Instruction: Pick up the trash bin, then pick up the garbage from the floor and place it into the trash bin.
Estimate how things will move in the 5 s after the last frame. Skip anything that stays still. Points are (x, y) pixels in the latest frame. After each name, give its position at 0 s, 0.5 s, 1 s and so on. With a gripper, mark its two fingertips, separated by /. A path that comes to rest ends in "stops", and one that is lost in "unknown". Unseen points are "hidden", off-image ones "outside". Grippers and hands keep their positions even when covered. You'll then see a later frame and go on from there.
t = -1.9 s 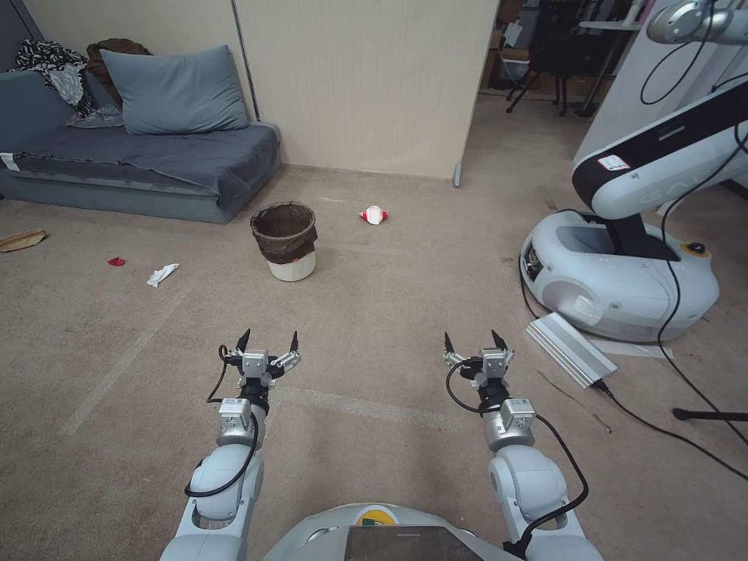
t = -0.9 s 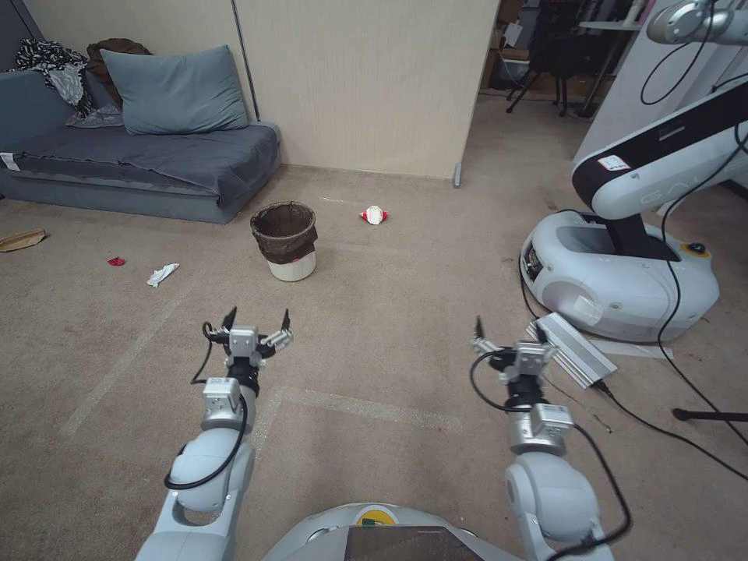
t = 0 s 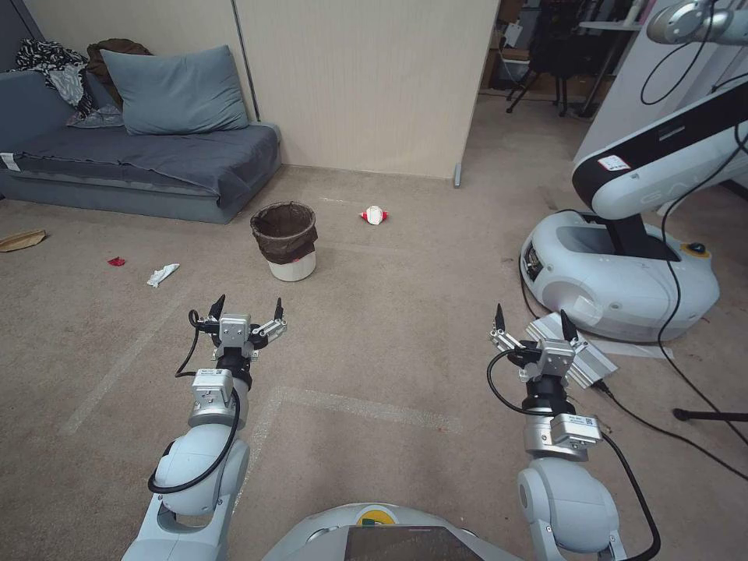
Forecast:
white trash bin with dark liner: (284, 241) (284, 243) (279, 262) (267, 298) (257, 325) (248, 351) (238, 376) stops
crushed red and white paper cup: (374, 215) (374, 216) (376, 230) (378, 254) (379, 270) (380, 285) (381, 300) stops
robot's left gripper: (227, 295)/(281, 297) (227, 296)/(282, 299) (228, 296)/(282, 299) (227, 296)/(281, 299) (225, 296)/(280, 298) (225, 295)/(280, 298) (211, 297)/(267, 295) (120, 350)/(180, 317) (95, 401)/(153, 357) (141, 407)/(189, 367) (159, 410)/(201, 373)

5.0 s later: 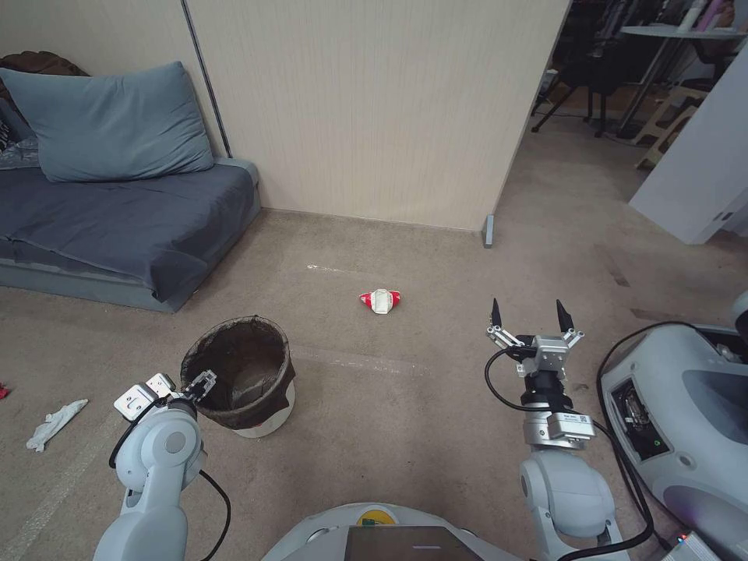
white trash bin with dark liner: (238, 376) (240, 377) (242, 377) (261, 376) (284, 375) (307, 373) (310, 374) (312, 374) (314, 374) (313, 370) (310, 365)
crushed red and white paper cup: (381, 300) (381, 300) (381, 300) (381, 300) (381, 300) (381, 300) (381, 304) (382, 308) (383, 318) (387, 352) (389, 374)
robot's left gripper: (159, 410)/(201, 373) (187, 402)/(205, 385) (201, 399)/(201, 398) (204, 402)/(204, 402) (207, 348)/(207, 348) (258, 336)/(258, 336) (266, 342)/(267, 342) (268, 343)/(269, 343) (269, 343)/(269, 343) (267, 342)/(267, 342) (265, 337)/(265, 337)

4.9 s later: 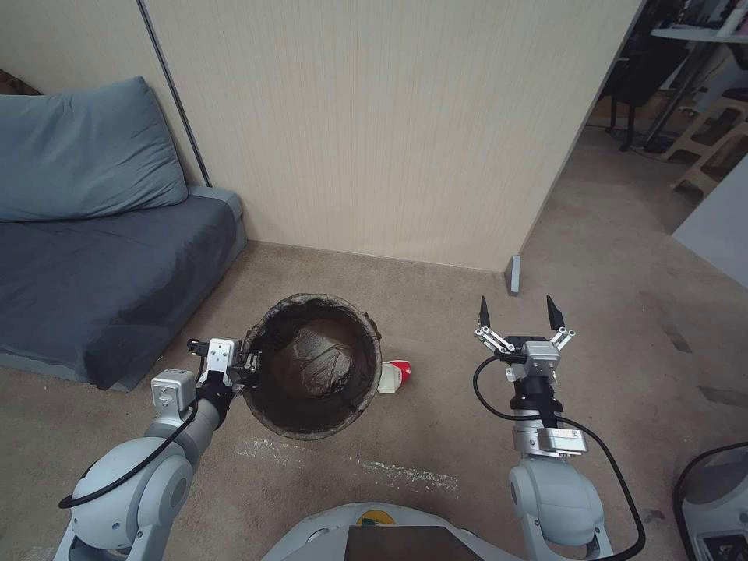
white trash bin with dark liner: (312, 367) (304, 356) (302, 354) (302, 355) (303, 356) stops
robot's left gripper: (265, 338)/(266, 338) (260, 334)/(260, 334) (253, 329)/(254, 329) (253, 332)/(253, 332) (255, 334)/(256, 334) stops
robot's right gripper: (546, 299)/(484, 299) (531, 285)/(471, 297) (450, 314)/(421, 349) (416, 331)/(402, 372) (396, 342)/(387, 382) (392, 353)/(383, 392) (392, 356)/(384, 394) (387, 354)/(379, 390) (382, 357)/(373, 392) (377, 359)/(367, 392) (389, 366)/(379, 398)

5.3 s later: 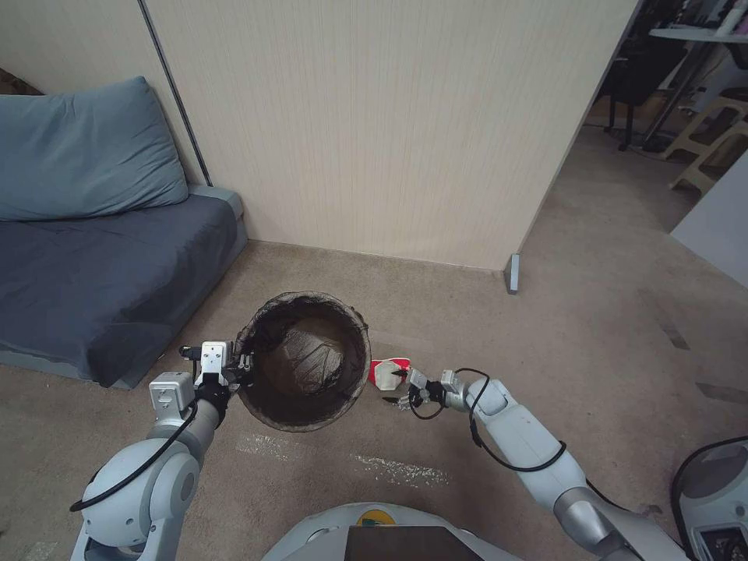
white trash bin with dark liner: (304, 362) (303, 363) (304, 363) (304, 364) (303, 365) (304, 365) (304, 365) (303, 365) (305, 365) (318, 367) (338, 370)
crushed red and white paper cup: (389, 373) (389, 373) (390, 373) (390, 373) (390, 373) (391, 373) (393, 373) (395, 360) (412, 314) (388, 289) (331, 290)
robot's left gripper: (256, 340)/(256, 340) (256, 341)/(256, 341) (257, 341)/(257, 341) (257, 342)/(257, 342) (257, 342)/(257, 342) (257, 342)/(257, 342) (257, 341)/(257, 341) (256, 341)/(257, 341) (257, 342)/(257, 342) (272, 344)/(273, 344) (293, 347)/(293, 347)
robot's right gripper: (390, 374)/(382, 400) (393, 371)/(385, 391) (410, 361)/(400, 384) (402, 355)/(392, 377) (396, 352)/(386, 373) (391, 363)/(384, 377) (392, 373)/(392, 373) (395, 368)/(395, 369) (413, 317)/(413, 317) (417, 281)/(417, 281) (345, 308)/(344, 308)

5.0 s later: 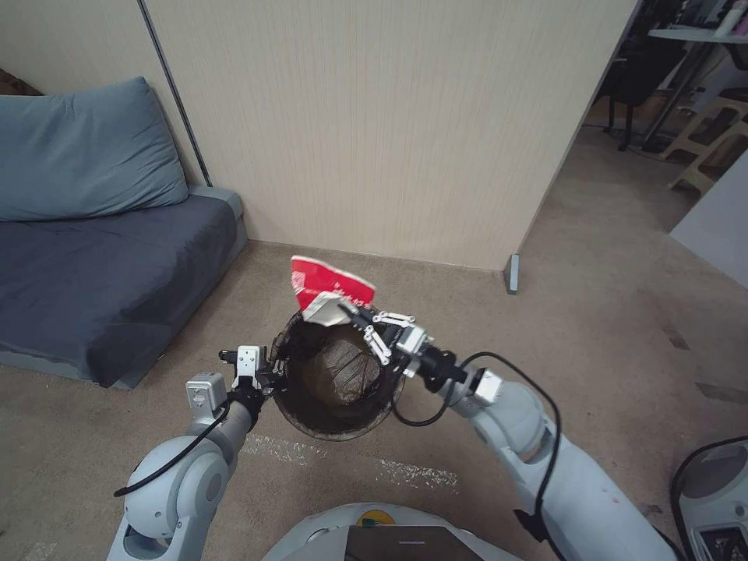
white trash bin with dark liner: (338, 370) (340, 369) (338, 371) (335, 373) (334, 371) (332, 370) (323, 367) stops
crushed red and white paper cup: (331, 290) (318, 324) (319, 348) (322, 370) (336, 387) (336, 387) (325, 384) (321, 381) (324, 381) stops
robot's left gripper: (293, 347)/(293, 347) (294, 346)/(295, 346) (291, 343)/(291, 343) (289, 343)/(289, 343) (290, 344)/(290, 344) (287, 345)/(287, 345) (277, 342)/(277, 342) (273, 342)/(273, 342) (277, 342)/(277, 342) stops
robot's right gripper: (345, 308)/(344, 308) (325, 341)/(325, 341) (330, 357)/(330, 357) (341, 350)/(328, 373) (355, 336)/(328, 383) (452, 257)/(399, 288) (540, 293)/(481, 296) (540, 319)/(482, 317) (537, 315)/(480, 313) (536, 309)/(479, 307) (536, 308)/(479, 307)

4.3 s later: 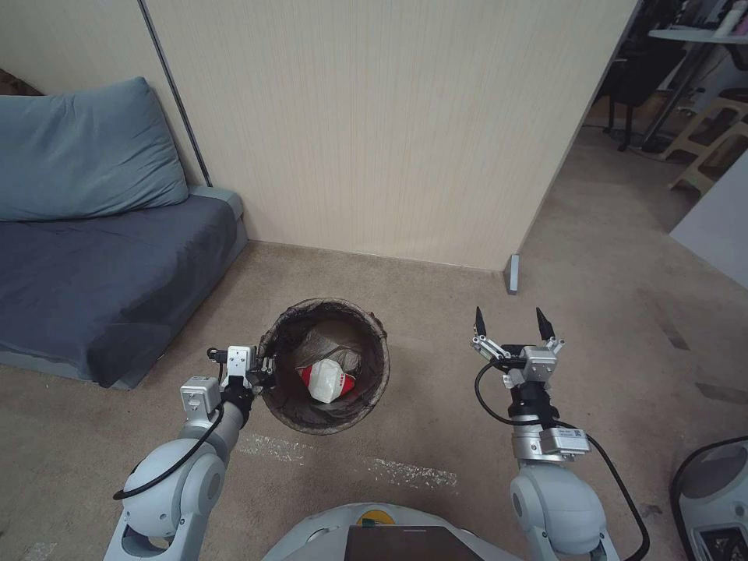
crushed red and white paper cup: (327, 381) (327, 381) (327, 381) (327, 381) (326, 381) (326, 381) (325, 381) (325, 378) (325, 371) (326, 365) (325, 364)
robot's right gripper: (536, 310)/(480, 309) (536, 308)/(479, 307) (536, 306)/(479, 305) (528, 305)/(473, 304) (522, 305)/(467, 306) stops

